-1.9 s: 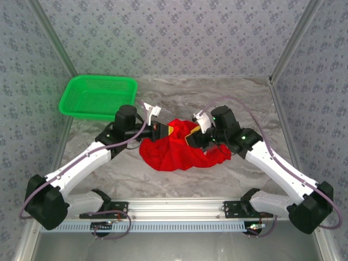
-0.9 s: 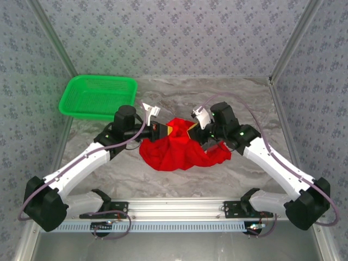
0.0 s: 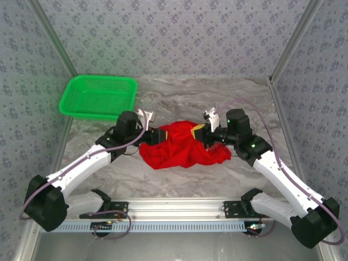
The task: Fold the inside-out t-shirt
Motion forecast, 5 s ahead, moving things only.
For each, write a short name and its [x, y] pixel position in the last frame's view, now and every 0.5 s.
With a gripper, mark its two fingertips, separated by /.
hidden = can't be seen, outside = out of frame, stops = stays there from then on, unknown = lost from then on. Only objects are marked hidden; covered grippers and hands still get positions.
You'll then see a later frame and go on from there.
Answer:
robot's left gripper: [162, 132]/[167, 134] [163, 128]/[175, 133] [161, 123]/[161, 123] [159, 130]/[159, 130] [155, 136]/[157, 136] [163, 141]/[163, 141] [152, 133]/[152, 133] [163, 143]/[165, 144] [162, 135]/[170, 141] [174, 137]/[176, 139] [161, 130]/[161, 130]
robot's right gripper: [192, 131]/[192, 131] [185, 134]/[185, 133] [190, 132]/[190, 132] [199, 128]/[200, 128] [193, 132]/[193, 132] [197, 132]/[198, 132] [202, 130]/[202, 130] [199, 130]/[199, 129] [196, 134]/[196, 134] [196, 138]/[197, 138] [206, 133]/[206, 133]

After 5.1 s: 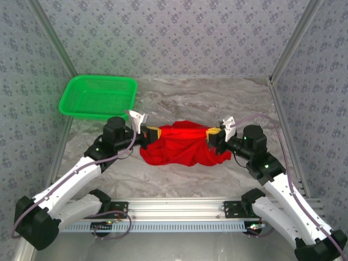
red t-shirt: [184, 145] [184, 146] [184, 146] [184, 146] [184, 146] [185, 146] [187, 145] [187, 145] [187, 145] [185, 148] [184, 152]
robot's left gripper: [160, 130]/[160, 130] [163, 135]/[168, 138] [177, 138]/[180, 145] [189, 139]/[190, 148] [187, 152]/[187, 154] [185, 159]/[185, 160] [181, 166]/[182, 169] [172, 157]/[174, 160] [176, 153]/[181, 162] [178, 159]/[178, 159] [156, 142]/[168, 146]
robot's right gripper: [207, 132]/[207, 131] [196, 136]/[196, 135] [193, 138]/[194, 138] [193, 139]/[193, 139] [195, 140]/[195, 140] [199, 136]/[199, 136] [204, 130]/[204, 130] [203, 129]/[203, 129] [203, 129]/[203, 129] [200, 139]/[201, 139] [196, 142]/[205, 140]

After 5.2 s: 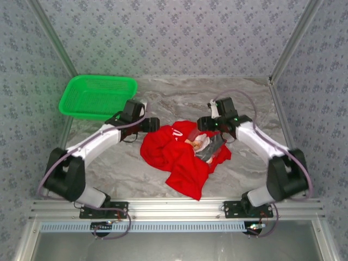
red t-shirt: [185, 154] [185, 154] [185, 122] [188, 129] [187, 132] [186, 134] [186, 135] [187, 136] [187, 137] stops
robot's left gripper: [143, 124]/[157, 124] [156, 133]/[162, 132] [156, 91]/[156, 91] [152, 148]/[160, 150] [159, 137]/[170, 140] [152, 141]/[161, 140] [155, 126]/[155, 126] [159, 124]/[159, 124] [159, 124]/[159, 124] [153, 119]/[153, 119] [156, 130]/[163, 133]
robot's right gripper: [199, 124]/[212, 123] [194, 130]/[200, 128] [208, 88]/[209, 88] [213, 140]/[223, 139] [190, 140]/[200, 137] [172, 139]/[179, 136] [191, 119]/[192, 119] [185, 133]/[193, 128] [172, 138]/[182, 131] [176, 131]/[177, 131] [180, 125]/[180, 125]

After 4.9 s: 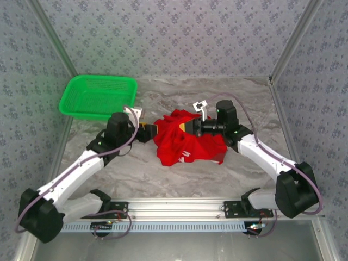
robot's left gripper: [148, 125]/[157, 126] [173, 139]/[178, 142] [179, 134]/[179, 135] [175, 127]/[175, 127] [175, 121]/[175, 121] [171, 120]/[176, 124] [169, 127]/[176, 133] [183, 127]/[184, 127] [175, 122]/[175, 122] [174, 125]/[174, 125] [174, 126]/[174, 126]
robot's right gripper: [180, 126]/[180, 126] [179, 124]/[180, 124] [181, 124]/[181, 124] [186, 116]/[190, 115] [182, 129]/[190, 120] [183, 127]/[183, 126] [189, 128]/[189, 128] [192, 130]/[192, 130] [200, 122]/[203, 120] [196, 126]/[204, 121] [191, 125]/[195, 124]

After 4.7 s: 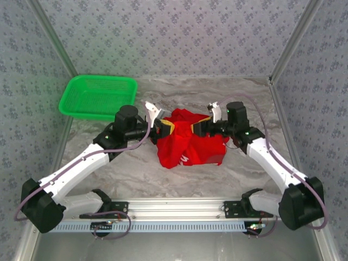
robot's left gripper: [174, 126]/[174, 126] [174, 126]/[174, 126] [171, 128]/[171, 128] [171, 131]/[175, 134] [178, 133]/[179, 134] [195, 145]/[196, 148] [182, 135]/[185, 138] [179, 127]/[183, 130] [176, 124]/[183, 128] [187, 132]/[187, 132] [184, 134]/[184, 134]
robot's right gripper: [191, 126]/[199, 123] [192, 125]/[193, 125] [195, 117]/[195, 117] [194, 115]/[194, 115] [194, 115]/[194, 115] [194, 115]/[194, 115] [195, 116]/[195, 116] [195, 116]/[195, 116] [194, 116]/[195, 116] [202, 118]/[202, 118] [203, 125]/[207, 123]

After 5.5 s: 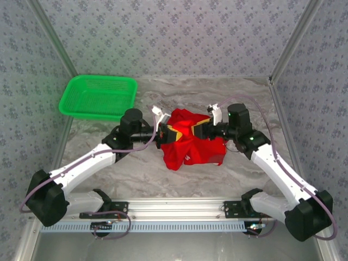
robot's left gripper: [182, 133]/[182, 133] [182, 134]/[182, 134] [177, 129]/[177, 130] [169, 125]/[180, 133] [181, 124]/[186, 130] [183, 128]/[183, 128] [182, 126]/[182, 126] [167, 125]/[171, 124] [163, 125]/[168, 129] [168, 126]/[177, 132] [180, 131]/[180, 131]
robot's right gripper: [192, 128]/[198, 125] [189, 123]/[193, 121] [195, 118]/[195, 118] [192, 115]/[192, 115] [190, 117]/[190, 117] [195, 130]/[202, 128] [183, 139]/[187, 137] [187, 137]/[187, 137] [186, 138]/[186, 137] [187, 140]/[187, 140] [193, 137]/[193, 137]

